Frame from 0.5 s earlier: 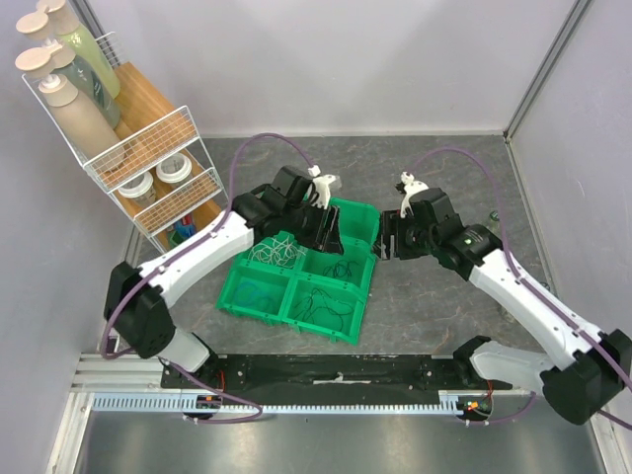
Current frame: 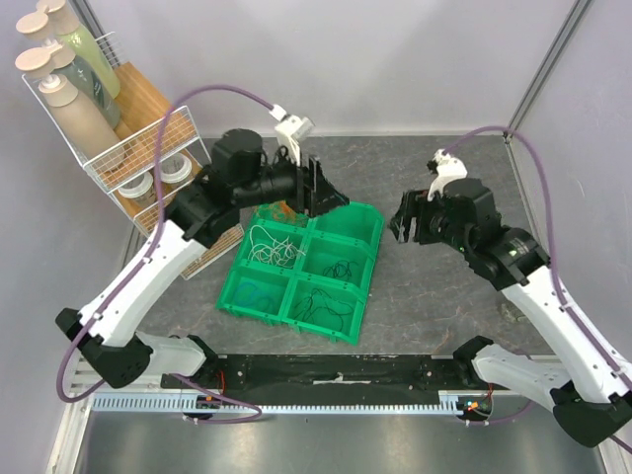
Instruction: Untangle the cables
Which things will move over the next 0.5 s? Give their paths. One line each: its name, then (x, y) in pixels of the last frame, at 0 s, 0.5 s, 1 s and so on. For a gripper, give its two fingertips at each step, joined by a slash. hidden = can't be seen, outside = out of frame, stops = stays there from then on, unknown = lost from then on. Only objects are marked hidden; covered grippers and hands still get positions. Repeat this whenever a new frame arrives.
robot's left gripper: (334, 191)/(348, 199) (277, 103)/(297, 125)
robot's right gripper: (391, 222)/(416, 219) (454, 120)/(502, 115)

